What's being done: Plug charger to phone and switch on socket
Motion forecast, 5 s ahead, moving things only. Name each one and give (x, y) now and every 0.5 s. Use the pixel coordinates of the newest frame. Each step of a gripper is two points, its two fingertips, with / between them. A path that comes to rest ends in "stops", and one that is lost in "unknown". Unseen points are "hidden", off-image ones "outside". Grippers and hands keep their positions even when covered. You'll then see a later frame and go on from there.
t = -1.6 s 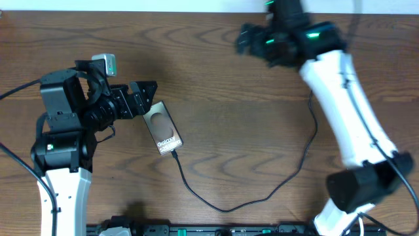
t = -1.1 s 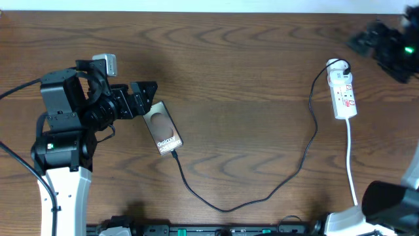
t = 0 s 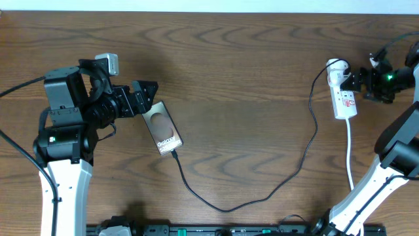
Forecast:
robot's right gripper: (342, 87)/(363, 96) (333, 80)/(355, 83) (332, 79)/(354, 83) (327, 84)/(348, 88) (328, 83)/(349, 86) (325, 81)/(347, 84) (322, 85)/(344, 89) (320, 84)/(341, 89) (325, 84)/(347, 88) (327, 81)/(351, 85) (326, 80)/(349, 85)

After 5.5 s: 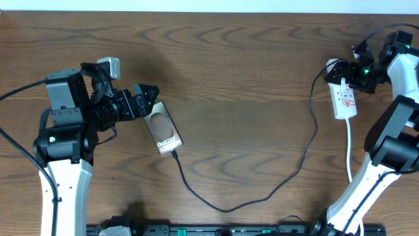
robot's right gripper: (326, 78)/(349, 85) (326, 78)/(348, 86) (325, 78)/(347, 86) (325, 78)/(347, 86) (324, 77)/(347, 85) (323, 77)/(346, 85) (323, 77)/(346, 86) (324, 76)/(345, 87) (335, 86)/(362, 97) (352, 75)/(383, 87) (376, 62)/(416, 76)

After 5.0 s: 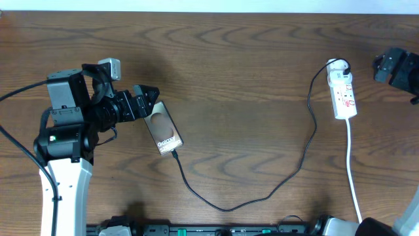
robot's left gripper: (132, 93)/(158, 90) (132, 93)/(158, 90) (131, 95)/(158, 92) (120, 106)/(153, 109) (115, 113)/(150, 122) (120, 130)/(152, 134) (112, 136)/(144, 134) stops

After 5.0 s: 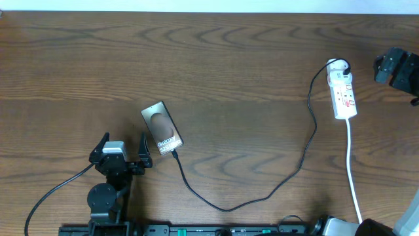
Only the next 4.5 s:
robot's right gripper: (378, 62)/(418, 77) (385, 63)/outside (335, 61)/(377, 63) (315, 115)/(354, 115) (313, 134)/(351, 135) stops

